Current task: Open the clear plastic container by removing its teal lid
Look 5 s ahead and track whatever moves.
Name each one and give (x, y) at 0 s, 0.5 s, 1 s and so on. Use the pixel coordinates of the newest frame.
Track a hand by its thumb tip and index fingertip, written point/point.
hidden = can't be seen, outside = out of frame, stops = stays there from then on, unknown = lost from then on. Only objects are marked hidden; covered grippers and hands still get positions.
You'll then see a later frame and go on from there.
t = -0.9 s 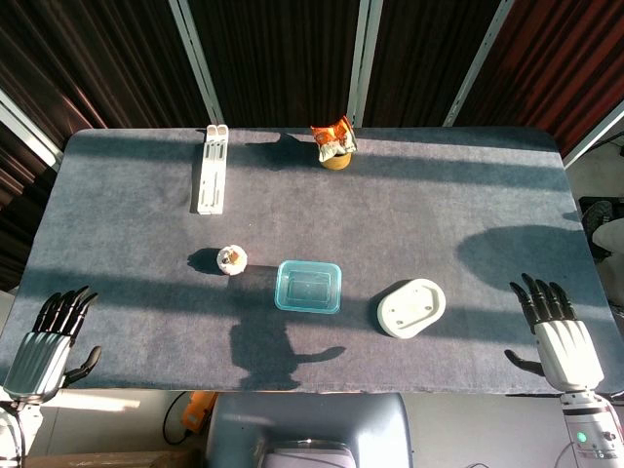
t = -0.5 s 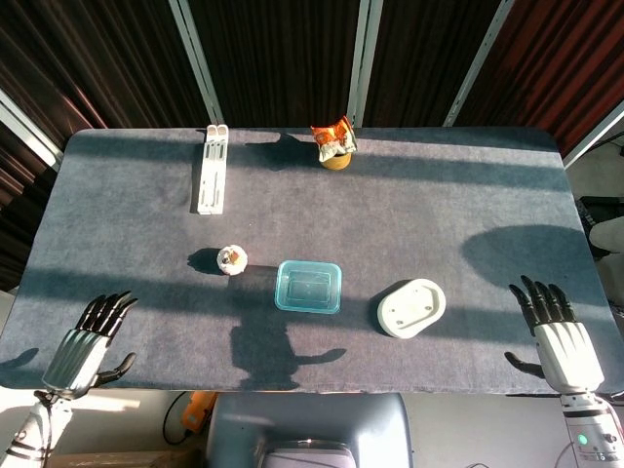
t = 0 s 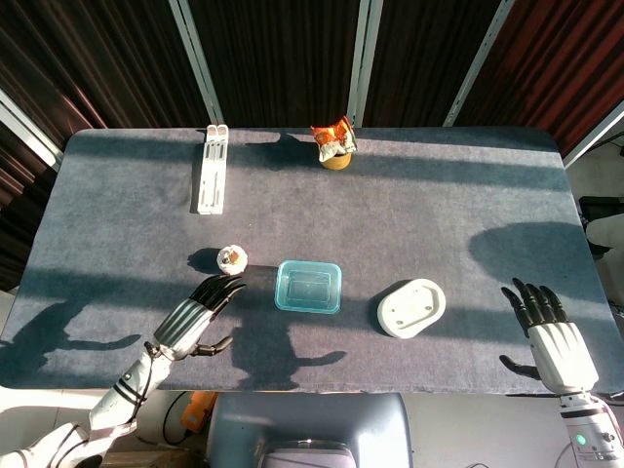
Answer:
teal plastic lid: (308, 287) (308, 287) (310, 285) (312, 283) (319, 291) (328, 309) (334, 320) (330, 318) stops
clear plastic container: (308, 288) (308, 288) (310, 286) (312, 284) (319, 292) (328, 310) (334, 321) (330, 319) stops
left robot hand: (231, 338)/(246, 285) (276, 322)/(295, 273) (288, 315)/(311, 265) (297, 310)/(319, 260) (303, 318)/(325, 266) (312, 335)/(337, 283) (315, 344)/(342, 292) (313, 342)/(339, 292) stops
right robot hand: (500, 357)/(502, 288) (503, 360)/(505, 289) (507, 360)/(510, 289) (509, 361)/(512, 290) (496, 360)/(495, 290) (442, 356)/(427, 301) (392, 357)/(375, 322) (365, 358)/(355, 334) (356, 353)/(351, 336) (350, 350)/(348, 336) (348, 349)/(346, 334)

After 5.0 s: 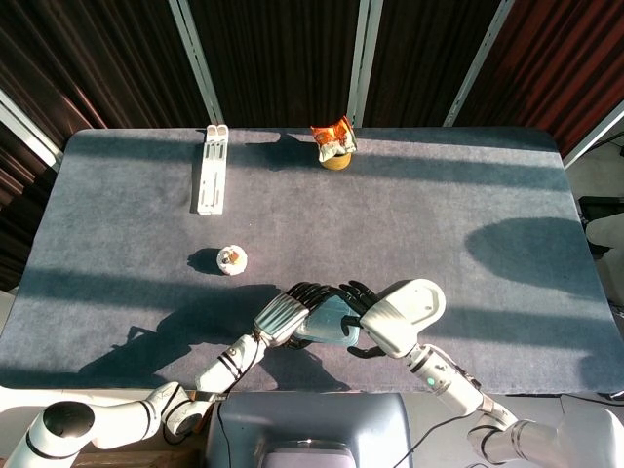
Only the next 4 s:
teal plastic lid: (327, 318) (327, 314) (328, 318) (330, 321) (335, 315) (363, 292) (394, 273) (393, 277) (392, 282)
clear plastic container: (327, 319) (326, 317) (326, 324) (326, 328) (332, 328) (338, 333) stops
left robot hand: (311, 342)/(335, 292) (310, 341)/(335, 292) (309, 348)/(336, 299) (309, 352)/(337, 303) (308, 342)/(334, 297) (281, 322)/(302, 277) (222, 316)/(234, 266) (159, 337)/(161, 284) (96, 358)/(88, 302)
right robot hand: (348, 349)/(346, 334) (347, 344)/(346, 329) (345, 336)/(344, 323) (343, 331)/(344, 322) (345, 325)/(349, 322) (371, 307)/(377, 302) (422, 301)/(429, 283) (472, 326)/(483, 284) (521, 352)/(537, 286)

